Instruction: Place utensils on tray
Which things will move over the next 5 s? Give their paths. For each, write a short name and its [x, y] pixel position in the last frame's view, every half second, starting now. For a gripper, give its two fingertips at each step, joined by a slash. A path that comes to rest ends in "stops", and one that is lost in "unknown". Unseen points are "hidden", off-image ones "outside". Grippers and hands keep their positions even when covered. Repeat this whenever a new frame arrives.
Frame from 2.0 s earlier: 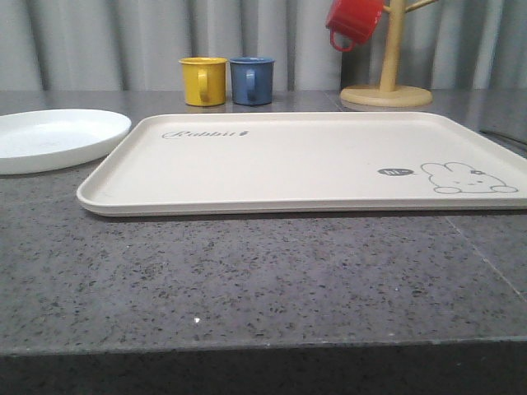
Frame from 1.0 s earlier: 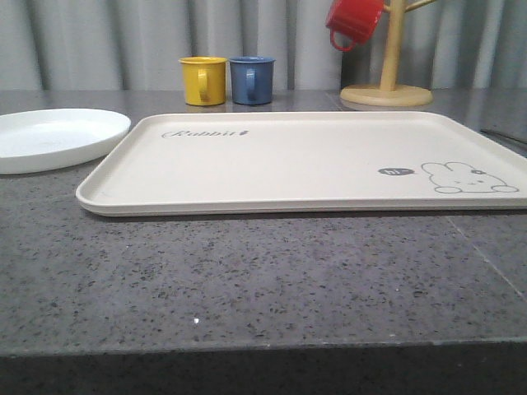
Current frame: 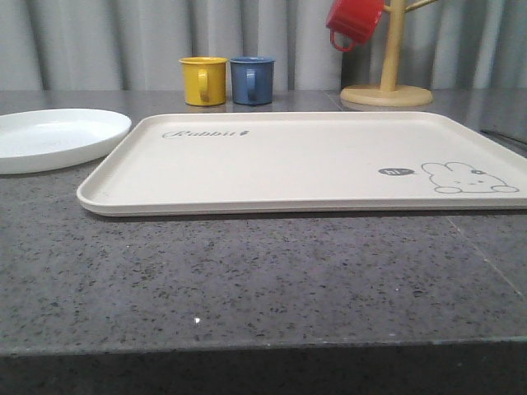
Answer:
white plate: [41, 141] [41, 141] [41, 141] [41, 141] [42, 140] [41, 132] [53, 111] [147, 93] [222, 151] [225, 158] [225, 158]
left gripper: outside outside outside outside outside outside outside [83, 76]/[77, 81] [158, 128]/[151, 133] [155, 49]/[123, 62] outside

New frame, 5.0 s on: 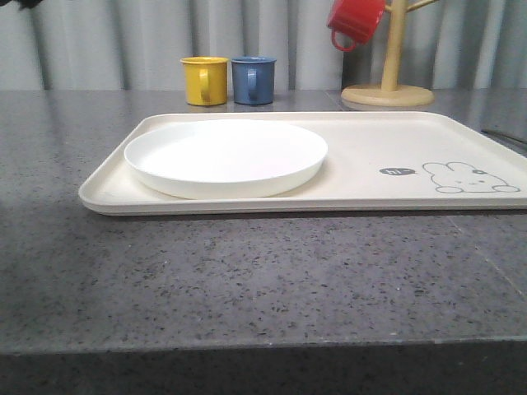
metal fork: [519, 142] [519, 142] [519, 142] [519, 137] [519, 113] [519, 88] [407, 81] [382, 137] [380, 154] [386, 156] [388, 156]
right gripper: outside outside outside outside outside [519, 91]/[525, 96] [389, 82]/[402, 87] [368, 137]/[380, 139] [366, 157]/[377, 158] [388, 103]/[425, 100] outside

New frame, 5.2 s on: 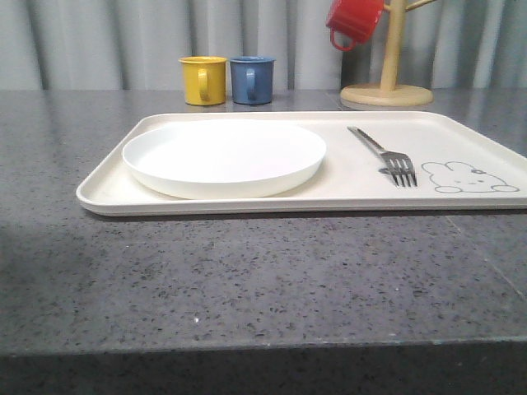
metal chopsticks: hidden hidden hidden hidden [453, 117] [437, 146] [431, 156] stops
right gripper: outside outside outside outside [452, 122]/[468, 125] [433, 147]/[457, 153] outside outside outside outside outside

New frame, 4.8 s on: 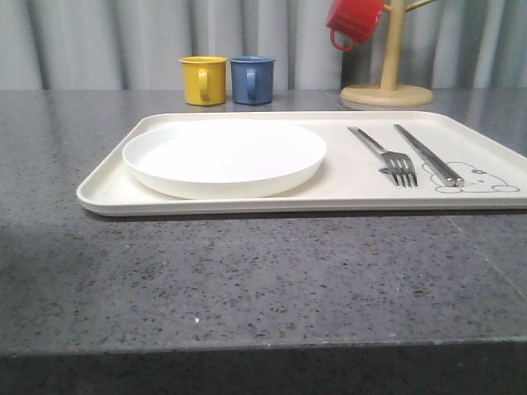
metal spoon: hidden hidden [486, 95] [486, 112] [486, 134] [487, 156] stops
right gripper: outside outside [464, 93]/[478, 97] [470, 77]/[488, 81] [478, 56]/[501, 61] [486, 36]/[514, 40] outside outside outside outside outside

